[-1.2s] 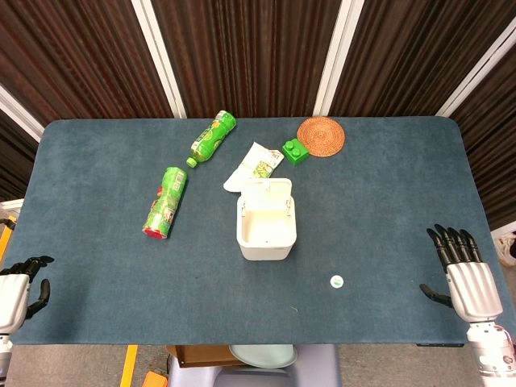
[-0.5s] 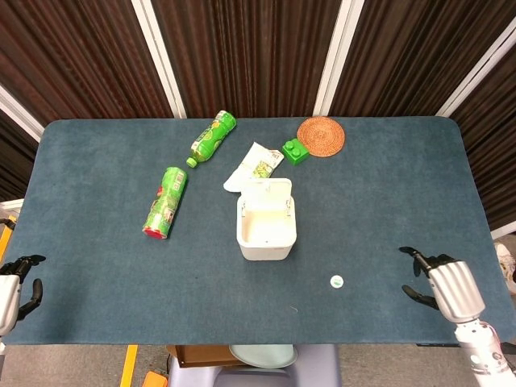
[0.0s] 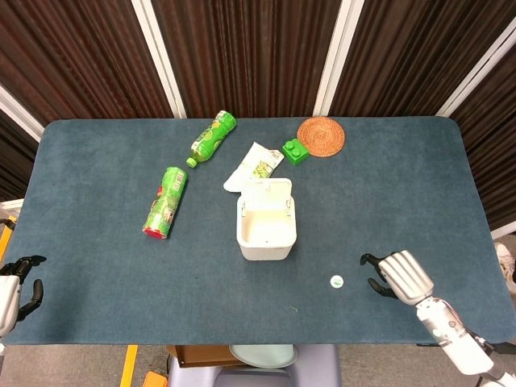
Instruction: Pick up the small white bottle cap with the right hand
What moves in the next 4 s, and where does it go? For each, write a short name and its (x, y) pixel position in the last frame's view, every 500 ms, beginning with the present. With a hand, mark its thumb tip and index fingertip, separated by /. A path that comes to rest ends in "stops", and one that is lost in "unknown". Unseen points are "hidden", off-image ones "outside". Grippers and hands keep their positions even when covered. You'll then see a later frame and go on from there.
small white bottle cap: (337, 281) (337, 281) (337, 281) (336, 281) (337, 277) (341, 257) (316, 230) hidden hidden
right hand: (370, 281)/(362, 262) (354, 284)/(344, 267) (346, 287)/(336, 271) (342, 287)/(334, 273) (342, 283)/(335, 269) (347, 265)/(341, 249) (322, 238)/(317, 221) (293, 235)/(286, 213) (327, 241)/(319, 205)

